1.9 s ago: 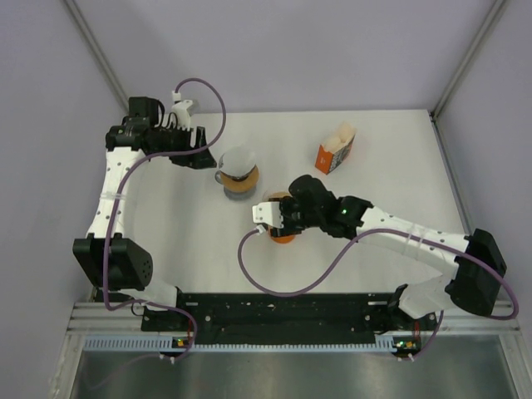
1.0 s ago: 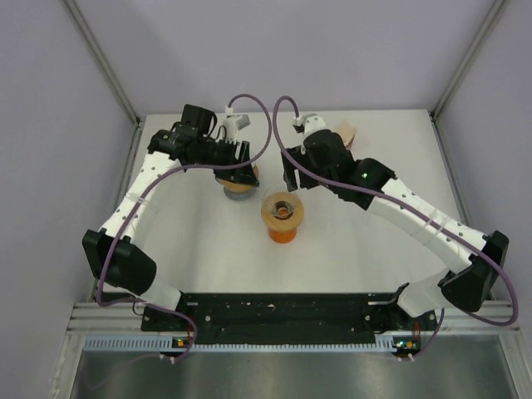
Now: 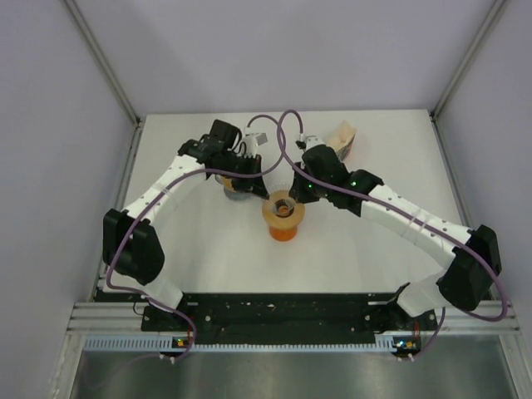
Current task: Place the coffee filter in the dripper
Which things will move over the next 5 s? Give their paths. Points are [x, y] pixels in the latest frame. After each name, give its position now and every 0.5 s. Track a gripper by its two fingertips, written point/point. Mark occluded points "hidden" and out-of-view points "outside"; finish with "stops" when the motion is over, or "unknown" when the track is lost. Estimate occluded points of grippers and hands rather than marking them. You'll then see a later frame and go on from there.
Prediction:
orange coffee filter box: [335, 150] [335, 150] [335, 150] [335, 150] [335, 150] [335, 150] [335, 150] [333, 150] [342, 166] [334, 166] [332, 158]
robot's left gripper: [268, 198]/[268, 198] [269, 195]/[269, 195] [271, 190]/[271, 190] [270, 188]/[271, 188] [267, 180]/[274, 184] [257, 171]/[268, 177] [244, 164]/[257, 169] [243, 163]/[255, 167] [246, 163]/[257, 168] [265, 156]/[276, 163] [321, 153]/[328, 163]
robot's right gripper: [292, 193]/[292, 193] [292, 191]/[292, 190] [292, 187]/[293, 187] [291, 186]/[292, 186] [284, 184]/[292, 183] [300, 168]/[317, 166] [342, 127]/[364, 133] [346, 145]/[348, 145] [354, 158]/[354, 158] [345, 160]/[345, 160] [349, 155]/[349, 155]

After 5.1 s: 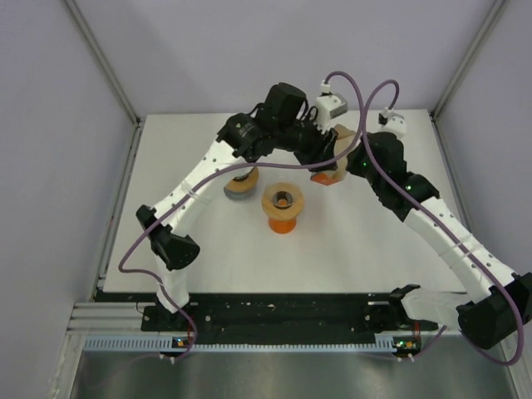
orange coffee filter box: [332, 157] [333, 158] [334, 160] [337, 165] [336, 165] [332, 163] [334, 160] [337, 161] [348, 167] stops
white paper coffee filter: hidden hidden hidden hidden hidden hidden [333, 156] [329, 155] [308, 145] [291, 145] [296, 158]
robot's left gripper: [329, 158]/[336, 166] [337, 160]/[343, 169] [342, 160]/[347, 169] [333, 164]/[339, 172] [330, 162]/[336, 170] [331, 166]/[331, 166] [334, 160]/[334, 160] [327, 154]/[327, 154] [308, 142]/[308, 142] [289, 141]/[289, 141] [294, 155]/[294, 155]
robot's right gripper: [350, 154]/[350, 154] [350, 156]/[351, 157] [352, 157]/[352, 157] [352, 158]/[352, 159] [349, 158]/[349, 159] [348, 159]/[348, 159] [348, 160]/[348, 160] [350, 163]/[351, 163] [365, 169]/[365, 169] [365, 161]/[365, 161] [355, 145]/[373, 149]

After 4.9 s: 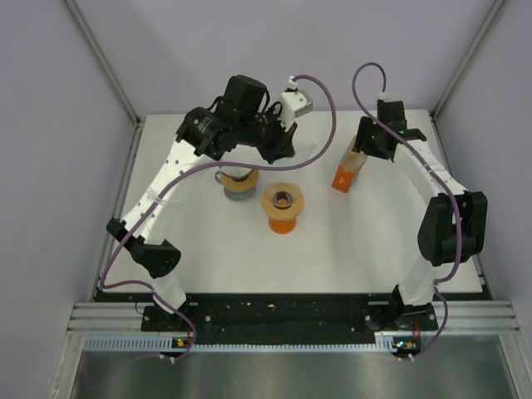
white paper coffee filter: [296, 155] [299, 182] [303, 192] [304, 181] [299, 169] [292, 166] [285, 164] [279, 179] [278, 188] stops
robot's left gripper: [294, 153]/[294, 153] [294, 175]/[294, 175] [302, 185]/[302, 185] [301, 184]/[301, 184] [258, 134]/[276, 144] [268, 155]/[284, 155] [268, 166]/[268, 166] [263, 184]/[263, 184] [267, 187]/[268, 187] [259, 174]/[273, 182] [246, 172]/[260, 173]
robot's right gripper: [355, 149]/[371, 153] [329, 144]/[347, 130] [306, 184]/[310, 163] [305, 183]/[305, 183] [304, 162]/[304, 161] [299, 155]/[300, 155] [299, 157]/[299, 157] [287, 173]/[290, 172] [292, 170]/[303, 167] [288, 172]/[289, 171] [273, 188]/[273, 188]

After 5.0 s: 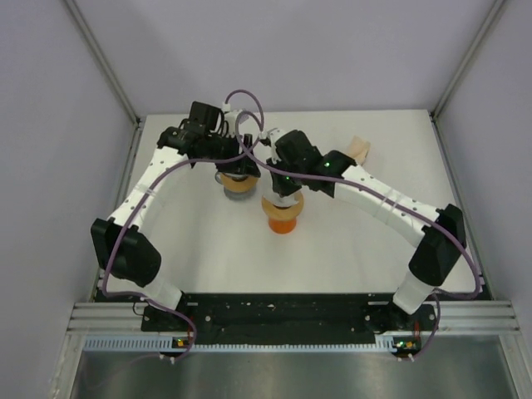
robot's left gripper: [246, 173]/[260, 174] [248, 181]/[261, 179] [247, 189]/[261, 186] [246, 190]/[262, 186] [252, 188]/[264, 183] [255, 184]/[264, 179] [261, 187]/[265, 185] [263, 188]/[264, 188] [262, 188]/[265, 187] [258, 183]/[267, 180] [207, 144]/[228, 143]
robot's right gripper: [274, 189]/[274, 188] [276, 191]/[277, 191] [278, 198]/[278, 198] [277, 199]/[277, 199] [277, 197]/[277, 197] [274, 197]/[274, 197] [274, 196]/[274, 196] [277, 186]/[277, 186] [282, 175]/[282, 175] [294, 166]/[295, 166] [370, 157]/[397, 161]

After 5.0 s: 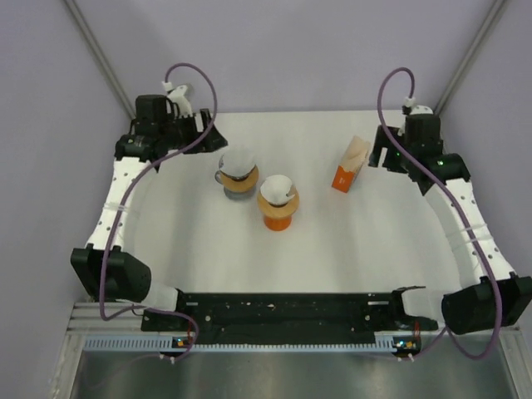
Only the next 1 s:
robot's left gripper: [205, 144]/[226, 142] [147, 177]/[171, 169] [151, 188]/[174, 179]
robot's right gripper: [371, 157]/[399, 161] [399, 184]/[426, 199] [398, 194]/[423, 208]

